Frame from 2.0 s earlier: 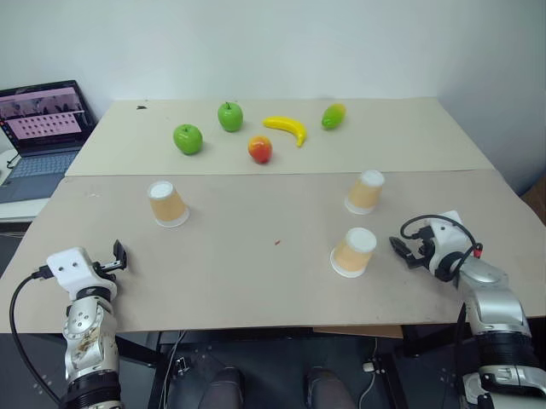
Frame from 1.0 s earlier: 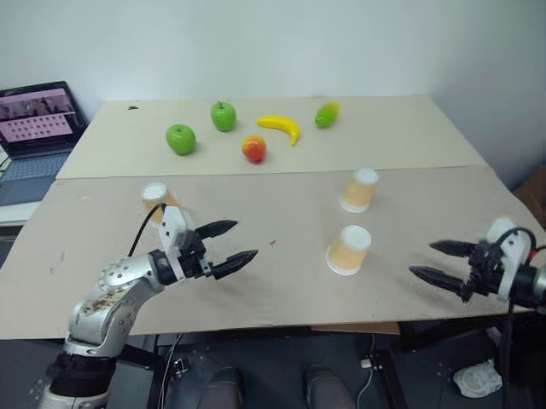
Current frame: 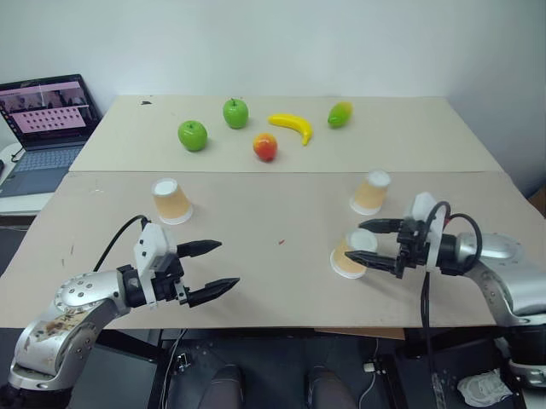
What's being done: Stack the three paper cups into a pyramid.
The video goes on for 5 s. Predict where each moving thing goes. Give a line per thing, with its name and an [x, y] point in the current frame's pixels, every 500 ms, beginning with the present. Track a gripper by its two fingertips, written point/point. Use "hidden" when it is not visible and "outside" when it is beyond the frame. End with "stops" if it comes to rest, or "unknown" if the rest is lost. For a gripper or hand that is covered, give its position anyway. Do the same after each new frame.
tan paper cup: [354, 254] [318, 242] [283, 230] [253, 221] stops
tan paper cup: [371, 193] [368, 191] [365, 190] [363, 189] [360, 188] [357, 188] [358, 188] [361, 187] [354, 182] [350, 180] [350, 180]
tan paper cup: [172, 202] [169, 202] [166, 203] [162, 203] [160, 203] [159, 205] [159, 205] [161, 204] [158, 204] stops
left gripper: [223, 244]/[241, 279] [222, 246]/[240, 281] [221, 249]/[239, 284] [219, 251]/[238, 285] [219, 249]/[238, 283] [218, 247]/[239, 280] [219, 241]/[240, 273] [217, 234]/[238, 265] stops
right gripper: [358, 225]/[345, 253] [317, 215]/[307, 241] [275, 204]/[270, 229] [240, 196]/[239, 219] [256, 168]/[256, 201] [366, 200]/[343, 219] [390, 191]/[360, 198] [381, 170]/[351, 176] [374, 161]/[344, 167] [366, 159]/[338, 165] [365, 160]/[337, 166]

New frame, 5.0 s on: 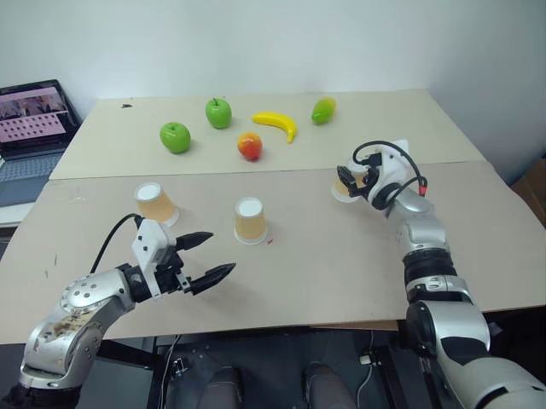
tan paper cup: [350, 180] [348, 181] [347, 181] [346, 181] [344, 182] [345, 182] [344, 182] [344, 181] [344, 181] [343, 180] [324, 176]
right gripper: [365, 160]/[337, 166] [363, 162]/[341, 165] [364, 161]/[343, 165] [361, 158]/[339, 163] [357, 146]/[334, 154] [350, 146]/[330, 158] [369, 179]/[342, 190] [368, 176]/[341, 185] [360, 160]/[333, 171] [356, 159]/[334, 166] [334, 153]/[314, 166]

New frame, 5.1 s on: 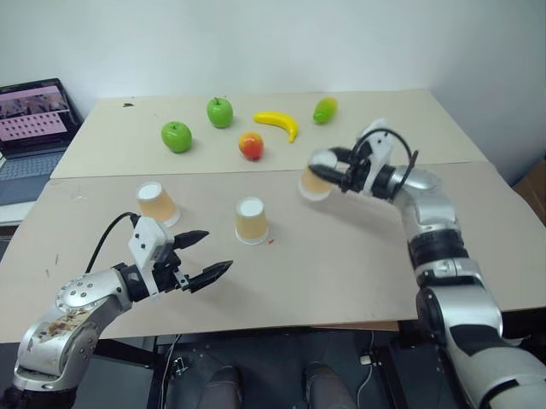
tan paper cup: [318, 176] [294, 210] [288, 213] [284, 215] [280, 218] [282, 218] stops
tan paper cup: [158, 204] [157, 204] [157, 204] [158, 204] [158, 204] [161, 203] [166, 202] [167, 200] [171, 199] [175, 198] [176, 198]
left gripper: [210, 232]/[233, 261] [206, 231]/[230, 260] [207, 231]/[231, 260] [207, 230]/[231, 259] [207, 229]/[232, 258] [185, 220]/[211, 239] [156, 209]/[186, 216] [141, 198]/[176, 197] [148, 191]/[183, 192] [154, 184]/[190, 186] [157, 184]/[194, 187]
right gripper: [328, 151]/[309, 166] [299, 185]/[283, 202] [292, 187]/[277, 205] [286, 190]/[273, 209] [281, 193]/[269, 212] [300, 191]/[285, 209] [325, 188]/[305, 205] [338, 190]/[316, 208] [325, 199]/[307, 222] [311, 207]/[298, 236] [310, 209]/[297, 238]

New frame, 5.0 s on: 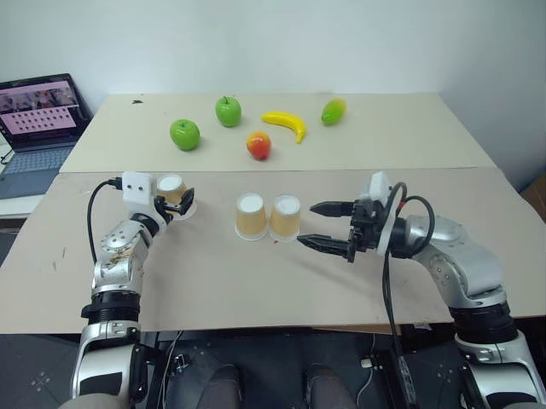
tan paper cup: [176, 198] [177, 198] [180, 196] [180, 195] [180, 195] [184, 194] [185, 194] [186, 194] [189, 190] [227, 149] [253, 157]
left gripper: [157, 184]/[194, 187] [162, 183]/[189, 185] [174, 164]/[201, 170] [166, 147]/[197, 156] [152, 198]/[189, 204] [156, 195]/[192, 200] [163, 185]/[199, 192] [170, 177]/[203, 184] [174, 173]/[201, 177] [222, 125]/[237, 134] [255, 132]/[267, 149]
right gripper: [310, 209]/[297, 238] [311, 208]/[297, 237] [314, 205]/[299, 233] [314, 205]/[299, 232] [315, 207]/[299, 233] [316, 207]/[300, 233] [318, 206]/[301, 232] [319, 206]/[302, 231] [321, 207]/[303, 232] [322, 209]/[301, 229] [326, 208]/[302, 225]

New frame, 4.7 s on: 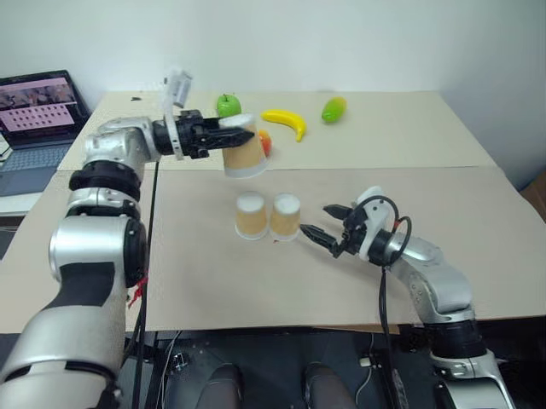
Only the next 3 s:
tan paper cup: [242, 147] [260, 165] [268, 179] [267, 182] stops
left gripper: [242, 122]/[255, 135] [264, 139]/[275, 158] [274, 153]/[284, 176] [272, 154]/[282, 181] [271, 154]/[281, 182] [252, 85]/[264, 99] [116, 160]/[145, 153]
right gripper: [322, 208]/[299, 226] [328, 207]/[304, 225] [329, 205]/[305, 224] [328, 202]/[303, 222] [326, 201]/[302, 221] [327, 200]/[303, 221] [383, 189]/[355, 199]

